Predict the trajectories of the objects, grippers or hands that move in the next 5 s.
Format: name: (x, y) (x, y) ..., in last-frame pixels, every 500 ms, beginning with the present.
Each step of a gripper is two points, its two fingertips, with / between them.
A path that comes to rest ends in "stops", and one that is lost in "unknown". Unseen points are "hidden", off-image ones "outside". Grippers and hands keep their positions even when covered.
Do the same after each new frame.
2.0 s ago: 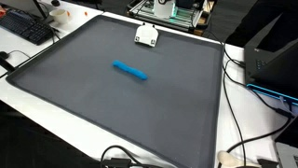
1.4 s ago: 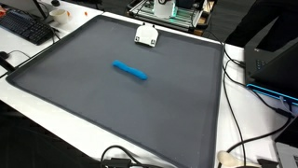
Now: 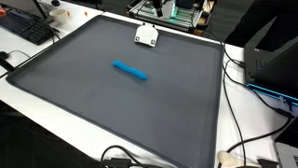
white plastic dough scraper: (146, 35) (146, 35) (146, 35) (146, 35) (146, 35) (146, 35) (145, 35) (144, 35) (143, 32) (145, 27) (150, 29)
gripper: (160, 9)/(160, 17) (156, 17)/(155, 25) (152, 23)/(150, 31) (149, 26)/(147, 35) (148, 28)/(146, 36) (148, 30)/(145, 36) (147, 34)/(146, 36) (146, 35)/(145, 36) (144, 32)/(144, 32) (147, 25)/(147, 25) (151, 29)/(151, 30)

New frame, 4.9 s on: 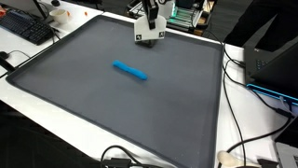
white plastic dough scraper: (150, 28) (149, 31) (150, 37) (147, 46) (142, 58) (140, 64) (138, 70) (137, 71) (138, 73) stops
gripper: (151, 28)/(151, 28) (150, 31)/(150, 32) (151, 34)/(151, 35) (149, 45)/(149, 45) (143, 55)/(144, 55) (141, 63)/(142, 63) (141, 66)/(142, 66) (140, 67)/(141, 67) (140, 68)/(141, 68) (140, 69)/(141, 69) (140, 70)/(141, 70)

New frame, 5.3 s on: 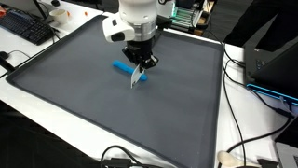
white plastic dough scraper: (137, 76) (137, 75) (138, 74) (139, 72) (141, 70) (144, 68) (145, 67) (141, 62) (135, 57) (134, 61) (133, 64)
gripper: (140, 70)/(140, 71) (140, 69)/(141, 70) (141, 68)/(141, 69) (142, 67)/(142, 67) (143, 64)/(144, 65) (146, 63)/(147, 64) (148, 62)/(149, 63) (142, 56)/(143, 57) (136, 53)/(137, 53) (136, 56)/(137, 56) (135, 59)/(136, 59)

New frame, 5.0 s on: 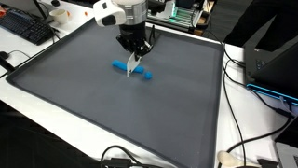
white plastic dough scraper: (133, 64) (132, 65) (132, 67) (133, 68) (133, 68) (134, 66) (135, 64) (136, 62) (137, 60) (136, 55) (132, 52)
gripper: (135, 59)/(136, 59) (134, 60)/(135, 60) (134, 62)/(135, 62) (135, 63)/(136, 63) (135, 63)/(135, 63) (136, 61)/(137, 61) (137, 60)/(138, 60) (138, 58)/(139, 58) (139, 55)/(140, 55) (137, 50)/(138, 50) (134, 47)/(134, 48)

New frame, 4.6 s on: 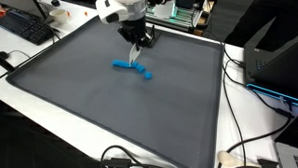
white plastic dough scraper: (135, 54) (132, 52) (130, 55) (128, 58) (127, 62) (126, 64) (127, 65) (127, 65) (128, 62) (129, 59) (128, 56)
gripper: (136, 49)/(137, 49) (133, 47)/(134, 47) (130, 48)/(131, 49) (129, 53)/(130, 53) (128, 56)/(129, 57) (128, 58)/(129, 59) (128, 59)/(129, 60) (128, 59)/(129, 59) (129, 56)/(130, 56) (131, 54)/(132, 54) (131, 50)/(132, 50)

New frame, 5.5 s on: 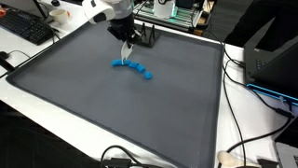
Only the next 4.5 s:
white plastic dough scraper: (127, 52) (123, 53) (121, 56) (121, 59) (121, 61) (121, 62) (121, 62) (120, 60) (119, 57) (118, 52)
gripper: (128, 46)/(129, 47) (124, 47)/(125, 47) (122, 51)/(123, 51) (121, 53)/(122, 53) (122, 55)/(123, 55) (122, 56)/(123, 56) (122, 56)/(122, 56) (121, 54)/(122, 55) (120, 51)/(120, 51) (118, 47)/(119, 48)

